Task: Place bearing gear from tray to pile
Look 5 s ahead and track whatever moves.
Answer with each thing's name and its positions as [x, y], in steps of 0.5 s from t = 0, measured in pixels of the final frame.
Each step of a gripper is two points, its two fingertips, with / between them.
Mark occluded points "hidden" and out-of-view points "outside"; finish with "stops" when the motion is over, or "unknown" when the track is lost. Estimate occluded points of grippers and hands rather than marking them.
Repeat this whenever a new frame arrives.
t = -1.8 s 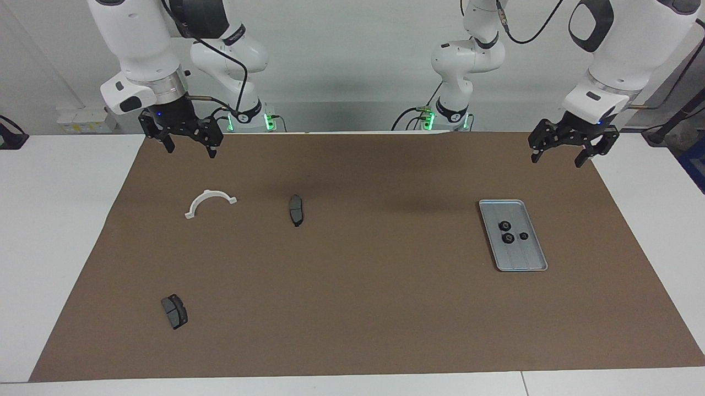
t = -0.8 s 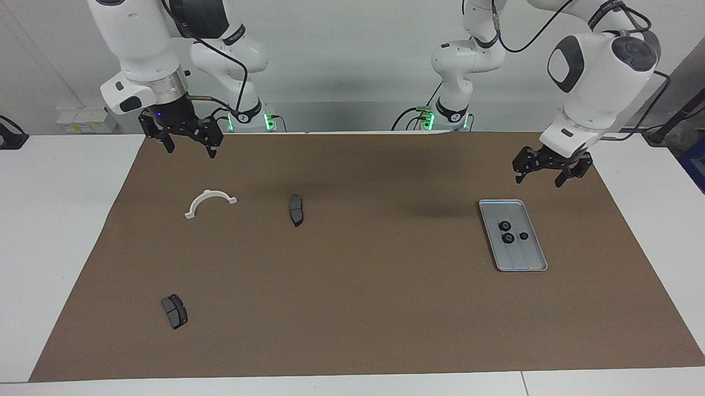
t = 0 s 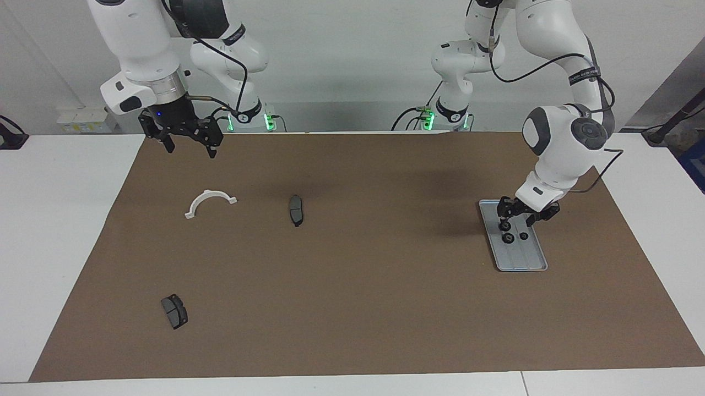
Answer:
black bearing gear: [504, 225] [504, 225] [504, 225] [504, 225] [504, 225] [474, 232] [416, 218] [386, 212] stops
robot's left gripper: [504, 223]/[527, 224] [497, 227]/[518, 228] [497, 225]/[517, 226] [498, 224]/[516, 225] [500, 226]/[511, 227] [469, 232]/[480, 232] [404, 220]/[415, 220] [375, 208]/[394, 209] [413, 226]/[435, 225] [497, 238]/[519, 237] [505, 243]/[526, 243]
robot's right gripper: [172, 150]/[211, 155] [172, 150]/[211, 155] [172, 150]/[211, 155] [172, 150]/[211, 155] [172, 150]/[211, 155] [172, 150]/[211, 155] [165, 152]/[204, 157] [121, 144]/[156, 155] [139, 147]/[176, 155] [176, 155]/[215, 159] [194, 162]/[233, 166]

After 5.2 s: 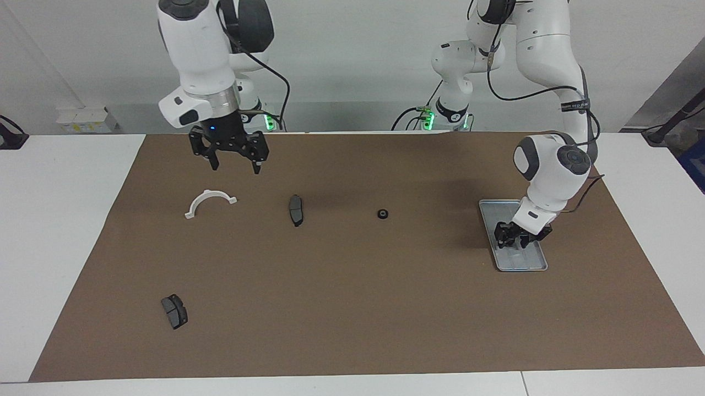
black bearing gear: [382, 213] [382, 213] [382, 213] [382, 213] [382, 213] [380, 213] [313, 213] [250, 220] [201, 236] [197, 242] [197, 243]
black bearing gear: [508, 238] [508, 238] [508, 238] [509, 238] [503, 239] [474, 240] [416, 228] [387, 221] stops
robot's left gripper: [502, 246]/[523, 246] [503, 245]/[523, 244] [503, 242]/[516, 242] [505, 241]/[516, 240] [503, 242]/[515, 242] [472, 243]/[483, 242] [410, 234]/[421, 232] [376, 222]/[393, 220] [432, 234]/[462, 230] [511, 232]/[541, 231] [512, 234]/[539, 234]
robot's right gripper: [219, 168]/[258, 172] [301, 192]/[336, 195] [356, 215]/[387, 217] [370, 216]/[398, 217] [375, 215]/[394, 216] [375, 215]/[385, 216] [314, 211]/[325, 213] [239, 223]/[251, 223] [194, 237]/[205, 238] [189, 241]/[215, 242] [249, 227]/[280, 229]

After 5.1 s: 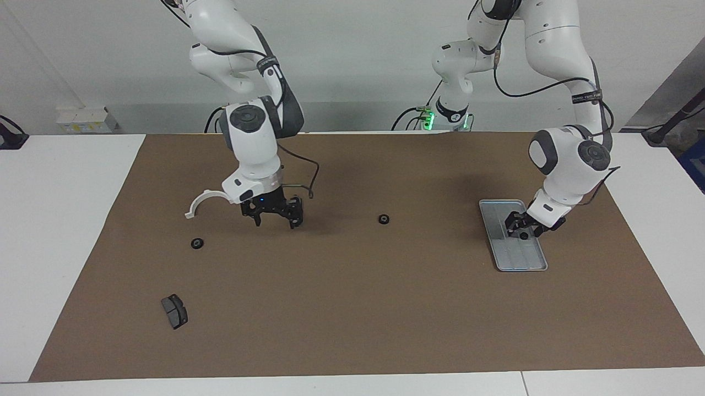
black bearing gear: [383, 219] [383, 219] [383, 219] [383, 219] [383, 219] [382, 220] [358, 225] [307, 231] [265, 231] [250, 234] [250, 235]
small black bearing gear: [523, 235] [523, 235] [523, 236] [514, 238] [481, 240] [443, 236] [419, 230] [402, 227] stops
robot's left gripper: [512, 234]/[537, 234] [514, 235]/[533, 235] [517, 236]/[528, 236] [520, 240]/[527, 240] [474, 243]/[482, 242] [440, 239]/[448, 237] [419, 234]/[427, 233] [393, 228]/[408, 227] [421, 227]/[451, 223] [497, 199]/[532, 196] [513, 169]/[552, 165]
robot's right gripper: [260, 224]/[291, 227] [319, 208]/[350, 211] [359, 214]/[387, 218] [374, 214]/[400, 216] [375, 217]/[394, 218] [376, 220]/[390, 221] [359, 228]/[370, 230] [297, 230]/[308, 231] [251, 233]/[262, 234] [239, 232]/[260, 234] [276, 221]/[307, 222]

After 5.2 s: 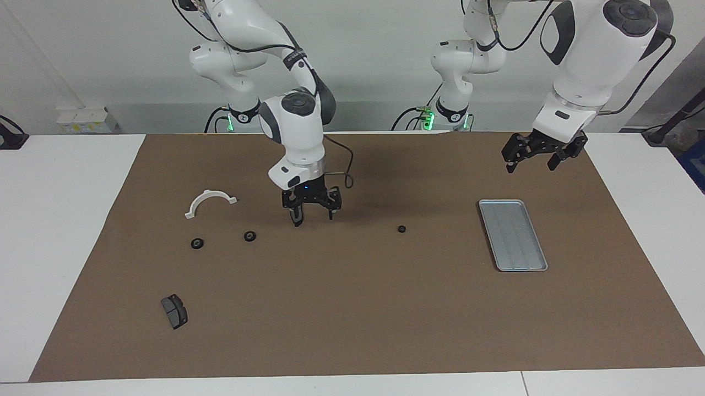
small black bearing gear: [401, 229] [401, 229] [401, 229] [401, 229] [401, 229] [401, 229] [401, 229] [401, 229] [401, 229] [398, 231] [360, 240]
robot's left gripper: [512, 170]/[550, 167] [509, 173]/[547, 170] [526, 173]/[562, 168] stops
robot's right gripper: [299, 217]/[330, 218] [355, 213]/[385, 214] [379, 223]/[405, 222] [389, 225]/[412, 223] [392, 230]/[411, 227] [391, 231]/[408, 228] [394, 232]/[406, 230] [396, 232]/[407, 230] [397, 231]/[407, 230] [398, 233]/[405, 232] [362, 245]/[369, 244]

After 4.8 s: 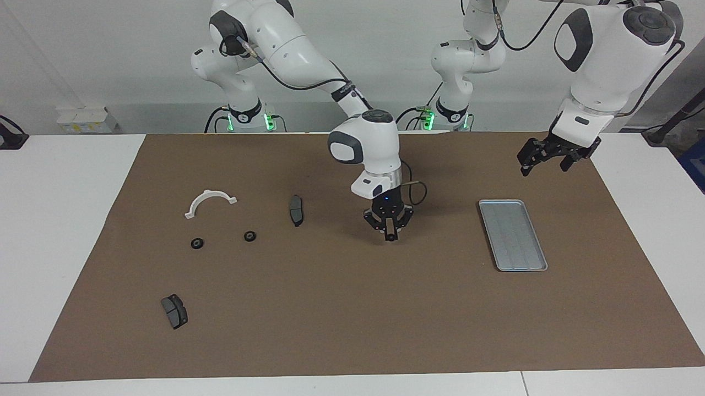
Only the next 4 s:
small black bearing gear: [391, 236] [313, 244] [245, 247] [220, 252] stops
robot's right gripper: [388, 239]/[395, 238] [310, 246]/[318, 246] [242, 249]/[249, 250] [209, 250]/[217, 251] [195, 239]/[225, 245] [182, 195]/[219, 201] [161, 162]/[202, 167] [162, 161]/[202, 166] [162, 148]/[203, 152]

